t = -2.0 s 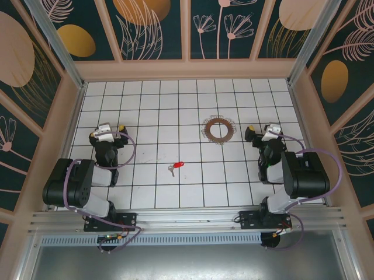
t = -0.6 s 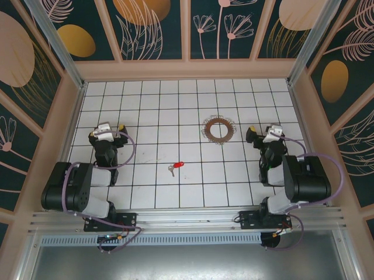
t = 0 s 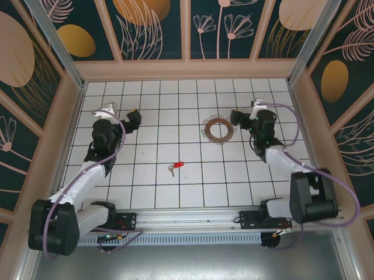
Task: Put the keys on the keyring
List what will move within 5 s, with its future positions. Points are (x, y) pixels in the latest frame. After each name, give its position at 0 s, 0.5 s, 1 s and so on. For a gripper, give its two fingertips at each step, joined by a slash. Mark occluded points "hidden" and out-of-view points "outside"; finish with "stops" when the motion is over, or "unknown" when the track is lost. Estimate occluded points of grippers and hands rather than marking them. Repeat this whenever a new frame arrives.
robot's left gripper: (115, 114)/(135, 110) (157, 133)/(174, 135) (165, 140)/(181, 143) stops
robot's right gripper: (236, 111)/(256, 112) (221, 133)/(236, 132) (225, 140)/(232, 140) (224, 140)/(229, 140) (226, 141)/(229, 141) (225, 141)/(228, 141) (223, 139)/(229, 139) (224, 138)/(228, 139) (223, 139)/(227, 139) stops

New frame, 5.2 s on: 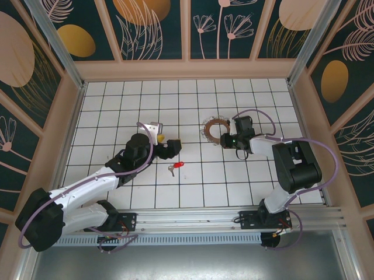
large metal keyring with clips: (217, 131) (217, 131) (216, 129) (198, 149) (186, 167) (188, 170) (188, 165) (189, 166) (189, 167) (189, 168) (189, 171)
robot's left gripper: (164, 137)/(180, 140) (164, 137)/(179, 140) (161, 138)/(176, 141) (172, 128)/(181, 135) (175, 138)/(179, 150) (187, 156)/(189, 161) (190, 158)/(190, 158) (190, 158)/(190, 158) (188, 159)/(188, 159) (186, 161)/(186, 161) (186, 162)/(186, 162)
robot's right gripper: (222, 140)/(224, 140) (222, 142)/(224, 142) (221, 136)/(221, 136) (202, 135)/(202, 135) (191, 154)/(191, 154) (190, 159)/(190, 159) (191, 157)/(191, 157) (190, 158)/(190, 155) (194, 159)/(194, 153) (196, 159)/(196, 153) (195, 150)/(195, 144)

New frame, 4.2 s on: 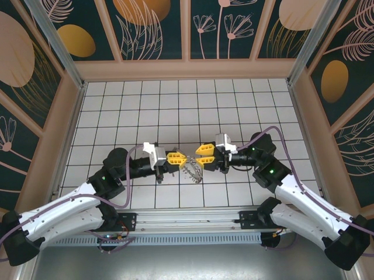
large metal keyring with clips: (189, 167) (189, 170) (189, 172) (188, 174) (187, 175) (185, 176) (186, 173) (188, 169) (187, 166) (182, 166) (182, 165)
robot's left gripper: (187, 159)/(187, 159) (186, 161)/(186, 161) (186, 162)/(186, 162) (188, 162)/(188, 162) (188, 162)/(188, 162) (188, 161)/(188, 161) (187, 160)/(187, 160) (188, 160)/(188, 160) (185, 150)/(187, 158) (182, 154)/(182, 154) (182, 157)/(182, 157)
robot's right gripper: (196, 160)/(196, 153) (197, 155)/(198, 149) (193, 155)/(193, 149) (193, 162)/(192, 156) (194, 164)/(194, 157) (193, 164)/(193, 157) (191, 167)/(191, 159) (191, 161)/(191, 161) (188, 151)/(188, 151) (184, 154)/(184, 154) (185, 162)/(186, 156)

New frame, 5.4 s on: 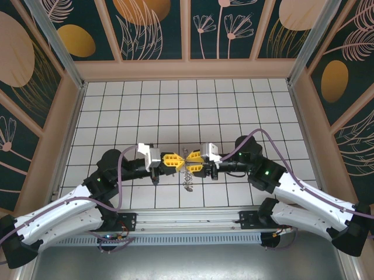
large metal keyring with clips: (187, 170) (188, 174) (186, 169) (185, 163) (184, 167) (184, 171) (184, 168) (187, 168) (185, 173) (184, 177) (183, 182)
robot's left gripper: (184, 161)/(184, 161) (185, 164)/(185, 164) (185, 164)/(185, 164) (182, 149)/(183, 150) (183, 158)/(183, 158) (184, 163)/(184, 163) (181, 151)/(183, 157) (184, 154)/(184, 154) (183, 163)/(183, 163) (182, 166)/(182, 166) (182, 166)/(182, 166)
robot's right gripper: (186, 167)/(187, 160) (188, 167)/(188, 162) (187, 164)/(187, 164) (183, 150)/(183, 150) (184, 160)/(185, 156) (184, 164)/(184, 163) (182, 155)/(182, 155) (186, 155)/(186, 155) (186, 165)/(187, 158) (188, 169)/(188, 163) (185, 170)/(185, 165)

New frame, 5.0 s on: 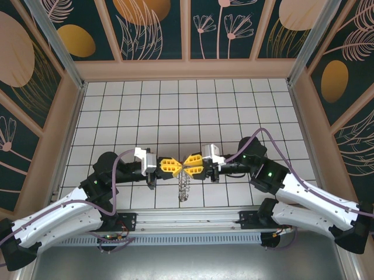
large metal keyring with clips: (183, 182) (184, 174) (184, 174) (182, 174) (183, 173) (176, 170) (167, 166) (158, 162) (154, 163) (151, 164) (148, 166)
robot's left gripper: (182, 166)/(182, 166) (182, 164)/(182, 164) (181, 160)/(182, 163) (182, 161)/(182, 162) (181, 162)/(181, 162) (178, 159)/(178, 159) (172, 157)/(172, 157) (154, 152)/(154, 152) (149, 155)/(149, 155) (143, 155)/(143, 155) (142, 155)/(142, 155)
robot's right gripper: (185, 170)/(184, 165) (183, 165)/(183, 165) (183, 163)/(183, 163) (184, 163)/(184, 163) (184, 163)/(184, 163) (184, 166)/(184, 156) (196, 148)/(200, 138) (189, 158)/(195, 152) (175, 161)/(179, 154) (172, 165)/(175, 158) (171, 165)/(173, 161)

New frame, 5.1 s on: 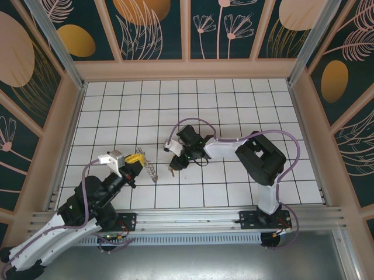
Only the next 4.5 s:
large metal keyring with clips: (147, 166) (148, 165) (151, 166) (149, 167) (159, 166) (160, 163) (161, 166) (159, 165) (160, 165) (162, 167)
key with red tag: (175, 167) (175, 167) (174, 168) (176, 167) (183, 159) (192, 162) (190, 167) stops
robot's left gripper: (142, 155)/(142, 155) (142, 155)/(142, 155) (142, 155)/(142, 155) (143, 154)/(143, 154) (159, 158)/(159, 158) (157, 153)/(157, 153) stops
robot's right gripper: (171, 166)/(173, 161) (172, 166)/(173, 164) (172, 166)/(172, 166) (175, 164)/(175, 164) (180, 157)/(180, 157) (192, 157)/(192, 157) (189, 165)/(190, 164) (191, 163)/(193, 162) (189, 165)/(191, 163) (191, 166)/(191, 166)

